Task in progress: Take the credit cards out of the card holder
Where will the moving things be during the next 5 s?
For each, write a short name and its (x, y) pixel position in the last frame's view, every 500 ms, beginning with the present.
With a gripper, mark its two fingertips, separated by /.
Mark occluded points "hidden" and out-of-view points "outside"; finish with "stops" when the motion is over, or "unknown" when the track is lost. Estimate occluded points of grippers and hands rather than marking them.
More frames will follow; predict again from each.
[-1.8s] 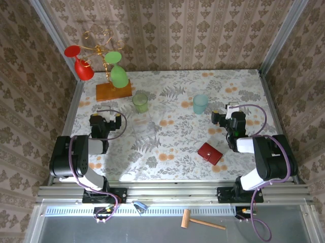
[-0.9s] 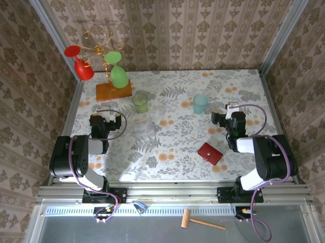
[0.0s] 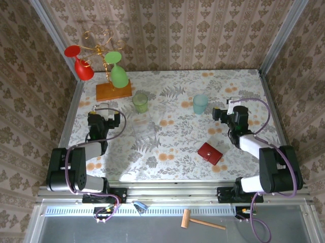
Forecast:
clear plastic tray: (144, 129) (144, 129) (144, 129) (144, 129) (144, 129) (144, 129) (144, 128) (150, 125) (158, 121) (168, 120) (166, 120)
robot's left gripper: (97, 111)/(115, 112) (105, 107)/(124, 109) (113, 113)/(128, 111) (122, 122)/(131, 119) (127, 119)/(131, 118) (130, 121)/(133, 120) (131, 120)/(133, 120) (134, 120)/(134, 120) (151, 114)/(151, 114) (159, 112)/(159, 112) (157, 112)/(157, 112)
robot's right gripper: (217, 108)/(235, 107) (211, 112)/(228, 111) (205, 117)/(221, 115) (205, 117)/(221, 117) (206, 118)/(222, 117) (206, 118)/(222, 117) (206, 118)/(222, 117) (206, 119)/(223, 117) stops

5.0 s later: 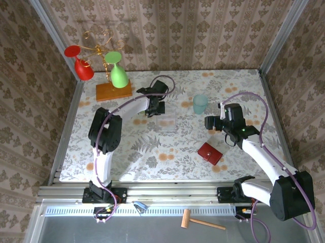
red card holder: (210, 153) (210, 153) (210, 153) (210, 153) (209, 153) (198, 149) (184, 150) (176, 156) (175, 158) stops
robot's left gripper: (157, 112)/(157, 112) (156, 112)/(159, 112) (156, 110)/(160, 110) (154, 111)/(161, 111) (152, 114)/(160, 114) (148, 112)/(156, 113) (143, 115)/(152, 115) (134, 123)/(143, 122) (138, 128)/(146, 127) (158, 140)/(165, 138) (161, 146)/(168, 145)
robot's right gripper: (208, 119)/(225, 118) (207, 121)/(224, 120) (206, 129)/(222, 129) (207, 142)/(225, 148) (203, 149)/(220, 157) (193, 146)/(210, 150) (175, 142)/(192, 142) (158, 147)/(174, 143) (158, 148)/(173, 144) (178, 151)/(192, 151) (175, 157)/(186, 158)

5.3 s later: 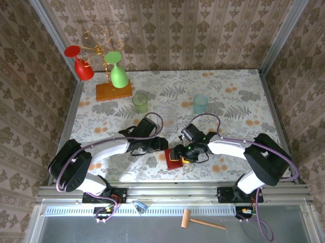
red card holder: (174, 158) (169, 158) (169, 158) (169, 158) (169, 158) (169, 158) (169, 158) (166, 157) (162, 156) (159, 154) (159, 154)
robot's left gripper: (160, 148)/(167, 147) (155, 147)/(162, 145) (147, 141)/(153, 137) (146, 142)/(152, 138) (145, 142)/(150, 138) (143, 143)/(149, 138) (143, 142)/(148, 138) (143, 142)/(148, 137) (143, 143)/(149, 138) (153, 143)/(156, 141) (158, 147)/(158, 147)
robot's right gripper: (171, 159)/(181, 161) (169, 159)/(179, 160) (173, 159)/(179, 152) (172, 162)/(173, 155) (173, 161)/(172, 155) (172, 161)/(171, 153) (171, 159)/(171, 154) (169, 156)/(169, 155) (165, 154)/(165, 154) (162, 153)/(162, 153) (161, 152)/(161, 152)

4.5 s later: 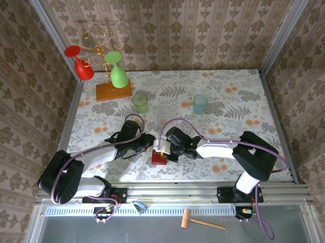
robot's left gripper: (153, 143)/(156, 141) (158, 147)/(158, 147) (158, 148)/(158, 148) (159, 148)/(159, 147) (159, 148)/(159, 148) (159, 147)/(160, 146) (155, 138)/(157, 136) (146, 137)/(148, 136) stops
robot's right gripper: (162, 153)/(162, 153) (161, 152)/(161, 152) (161, 151)/(161, 151) (163, 150)/(163, 150) (166, 147)/(166, 147) (170, 149)/(175, 146) (173, 146)/(182, 145) (162, 149)/(174, 148) (165, 151)/(175, 150) (173, 151)/(180, 152) (169, 148)/(173, 149)

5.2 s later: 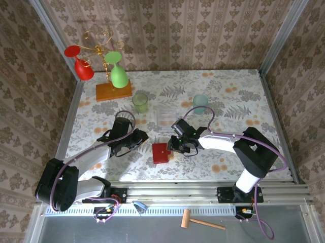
red card holder: (160, 153) (161, 153) (163, 152) (165, 151) (163, 152) (161, 153) (164, 153) (168, 154) (172, 154) stops
robot's left gripper: (146, 139)/(148, 137) (147, 139)/(149, 138) (150, 137)/(152, 135) (150, 136)/(152, 134) (152, 136)/(153, 135) (156, 140)/(158, 139) (163, 138)/(165, 137) (165, 139)/(167, 137) (172, 140)/(175, 139) (179, 147)/(182, 146) (180, 150)/(182, 148)
robot's right gripper: (169, 148)/(173, 149) (172, 148)/(172, 148) (172, 145)/(172, 145) (171, 142)/(171, 142) (166, 142)/(166, 142) (166, 142)/(166, 142) (172, 142)/(172, 142) (182, 146)/(182, 146) (192, 148)/(192, 148) (194, 150)/(194, 150) (191, 151)/(191, 151)

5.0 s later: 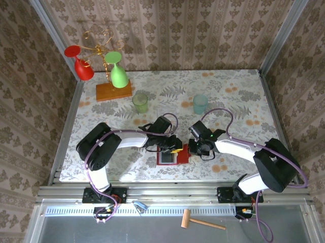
red card holder: (173, 154) (173, 155) (173, 155) (171, 155) (170, 155) (167, 154) (166, 154) (165, 153) (167, 152) stops
robot's left gripper: (180, 150)/(182, 149) (180, 150)/(182, 149) (179, 150)/(181, 149) (172, 143)/(177, 142) (157, 140)/(166, 140) (145, 140)/(153, 139) (143, 141)/(148, 141) (154, 145)/(159, 145) (159, 146)/(163, 145) (161, 146)/(164, 145) (163, 149)/(165, 149)
robot's right gripper: (191, 151)/(191, 151) (190, 146)/(194, 147) (184, 146)/(186, 146) (184, 152)/(185, 152) (182, 151)/(184, 152) (180, 151)/(182, 152) (178, 151)/(179, 151) (179, 150)/(180, 151) (180, 149)/(181, 149) (181, 149)/(183, 149) (174, 147)/(175, 148)

